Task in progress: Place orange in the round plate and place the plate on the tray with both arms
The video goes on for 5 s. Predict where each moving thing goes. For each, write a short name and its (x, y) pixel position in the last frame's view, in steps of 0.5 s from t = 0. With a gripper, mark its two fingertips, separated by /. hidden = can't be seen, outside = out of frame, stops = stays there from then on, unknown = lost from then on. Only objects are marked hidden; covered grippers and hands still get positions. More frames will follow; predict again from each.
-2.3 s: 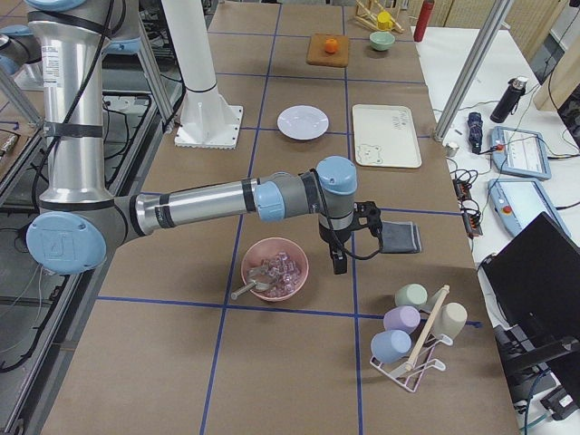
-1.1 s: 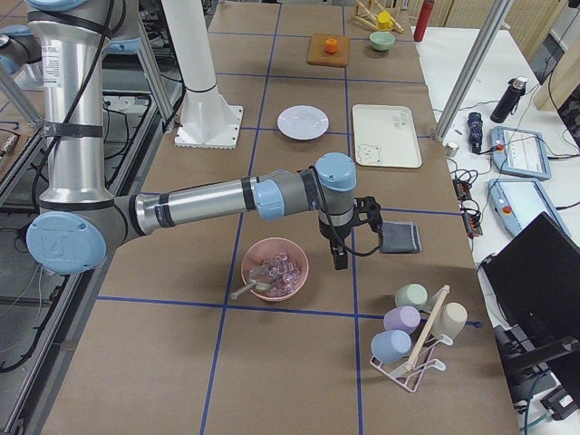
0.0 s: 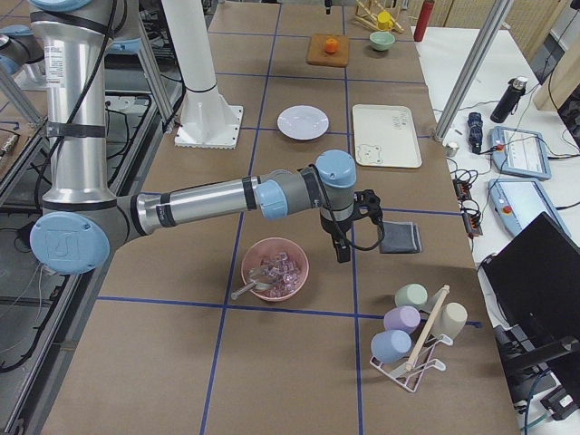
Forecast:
orange: (331, 45) (331, 45) (331, 45) (331, 45) (331, 45) (331, 45) (331, 45) (331, 45) (330, 50) (327, 64) (325, 77)
robot's left gripper: (332, 8)/(330, 16) (335, 26)/(334, 34) (333, 33)/(332, 41) (333, 37)/(332, 46) (334, 39)/(333, 48) (334, 40)/(333, 49) (334, 41)/(333, 50) (334, 42)/(334, 50) (338, 40)/(337, 47) (338, 46)/(340, 54) (328, 70)/(330, 79)
robot's right gripper: (333, 232)/(341, 260) (332, 231)/(341, 258) (332, 232)/(340, 259) (332, 233)/(340, 260) (332, 233)/(340, 260) (332, 233)/(340, 260) (332, 233)/(340, 260) (332, 233)/(340, 260) (333, 231)/(342, 258) (334, 227)/(341, 254) (336, 221)/(343, 247)

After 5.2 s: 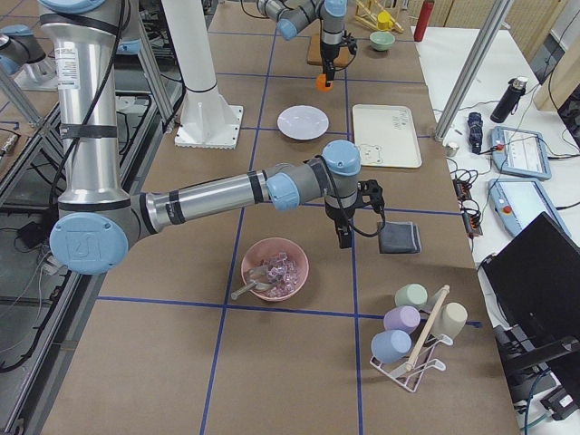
orange: (324, 82) (317, 100) (310, 117) (307, 120) (303, 123) (299, 125) (299, 125) (299, 125) hidden hidden hidden
robot's left gripper: (325, 80)/(328, 89) (317, 108)/(320, 118) (312, 113)/(313, 123) (305, 116)/(307, 126) (303, 116)/(305, 126) (305, 107)/(308, 120) (317, 80)/(319, 91) (327, 64)/(329, 74) (335, 55)/(337, 65) stops
robot's right gripper: (336, 220)/(343, 246) (335, 220)/(342, 246) (335, 220)/(342, 246) (334, 221)/(341, 246) (334, 221)/(341, 247) (339, 211)/(345, 236) (341, 176)/(346, 198) (326, 142)/(326, 163) (312, 124)/(308, 145) stops

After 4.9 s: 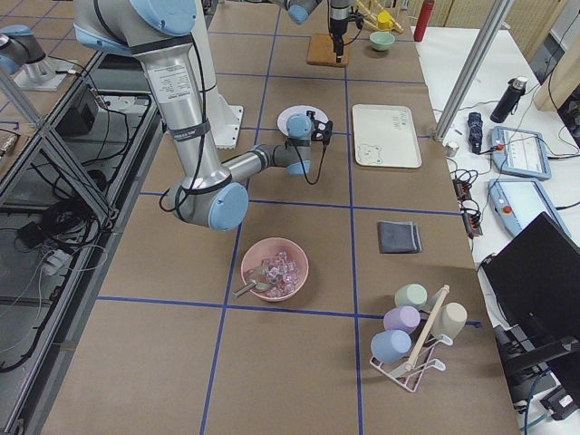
robot's right gripper: (312, 122)/(308, 143) (311, 123)/(307, 143) (307, 123)/(304, 142) (306, 124)/(303, 142) (305, 128)/(303, 139) (303, 130)/(302, 137) (302, 132)/(302, 134) (301, 127)/(299, 138) (300, 124)/(298, 138) (299, 125)/(297, 136) (298, 127)/(298, 129)

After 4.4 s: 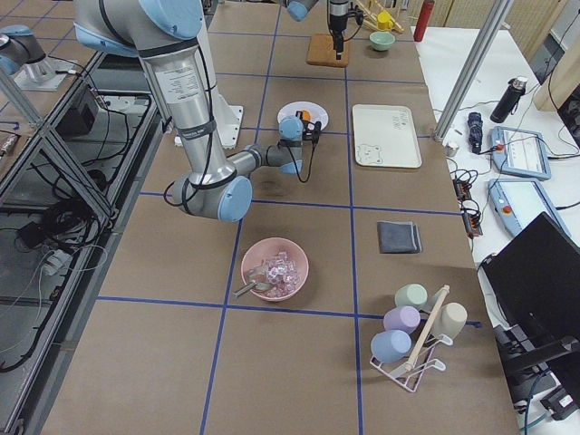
orange: (304, 117) (304, 116) (304, 116) (308, 113) (321, 107) (338, 106) (364, 114) (391, 123) stops
white round plate: (303, 117) (303, 116) (303, 116) (307, 113) (320, 106) (338, 105) (361, 114) (385, 124) stops
robot's left gripper: (337, 51)/(339, 61) (337, 51)/(339, 60) (337, 51)/(339, 60) (336, 49)/(339, 59) (336, 48)/(339, 58) (337, 46)/(340, 55) (341, 39)/(344, 48) (340, 35)/(343, 45) stops
robot's right gripper: (300, 125)/(297, 137) (298, 127)/(297, 132) (298, 124)/(298, 126) (300, 122)/(300, 123) (306, 119)/(306, 119) (332, 107)/(331, 108) (359, 107)/(359, 108) (373, 121)/(372, 122) (369, 128)/(368, 129) (368, 127)/(366, 129) (367, 113)/(357, 125)

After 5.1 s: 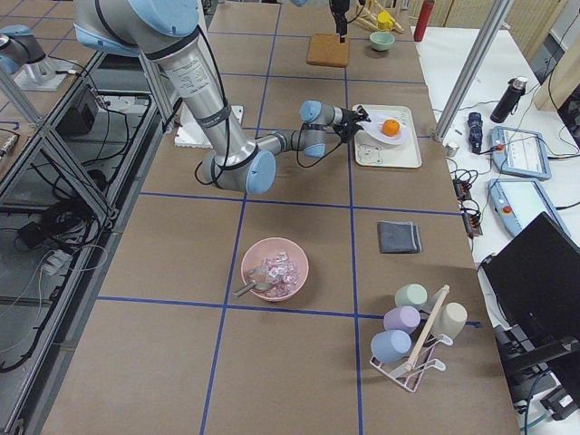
robot's left gripper: (340, 34)/(343, 44) (340, 34)/(343, 44) (342, 33)/(344, 42) (346, 27)/(346, 37) (350, 16)/(347, 26) (354, 7)/(349, 17) outside/(349, 8) outside/(347, 6) outside/(344, 7) stops
robot's right gripper: (366, 112)/(355, 125) (345, 108)/(333, 126) (335, 124)/(329, 146) (354, 139)/(354, 162) (363, 165)/(370, 188) (360, 202)/(373, 225) (357, 222)/(372, 246) (348, 237)/(362, 263) (345, 241)/(359, 268) stops

